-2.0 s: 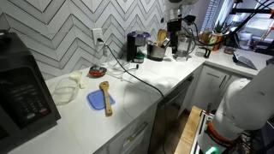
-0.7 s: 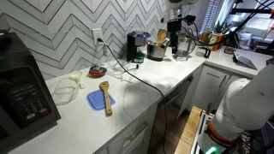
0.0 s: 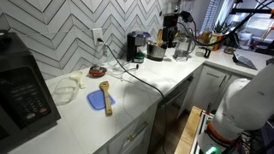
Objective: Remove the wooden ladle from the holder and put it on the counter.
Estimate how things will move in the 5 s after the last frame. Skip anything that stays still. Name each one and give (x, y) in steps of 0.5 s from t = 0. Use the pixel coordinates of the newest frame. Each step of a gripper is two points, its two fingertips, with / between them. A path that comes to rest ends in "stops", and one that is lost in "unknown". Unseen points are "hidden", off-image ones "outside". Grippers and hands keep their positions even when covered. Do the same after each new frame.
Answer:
gripper: (170, 48)/(165, 49) (170, 35)/(162, 34) (189, 32)/(179, 33) (194, 34)/(184, 34) (193, 29)/(182, 25) (191, 30)/(181, 26) (191, 29)/(182, 25) (186, 30)/(178, 26) (188, 30)/(178, 27) (183, 36)/(177, 33) (180, 34)/(178, 33)

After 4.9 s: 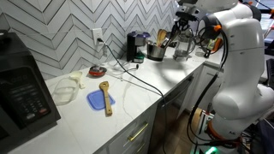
wooden ladle: (169, 42) (172, 36) (176, 29) (178, 24) (171, 28) (165, 32) (154, 42) (145, 52) (136, 57) (130, 64) (127, 71)
gripper: (180, 35)/(178, 34) (181, 28)/(180, 28) (191, 13)/(190, 12) (194, 7)/(192, 6) (188, 12)/(187, 12) (176, 17)/(175, 16) (158, 32)/(157, 31) (155, 36)/(154, 36) (147, 40)/(146, 40) (140, 49)/(139, 48) (136, 58)/(135, 57)

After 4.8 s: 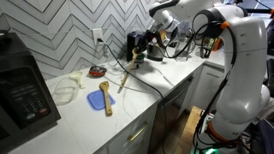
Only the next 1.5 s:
wooden ladle: (128, 70) (125, 72) (122, 75) (120, 77)
gripper: (138, 54)/(137, 53) (134, 58)/(133, 58) (134, 60)/(131, 58) (151, 52)/(145, 48)

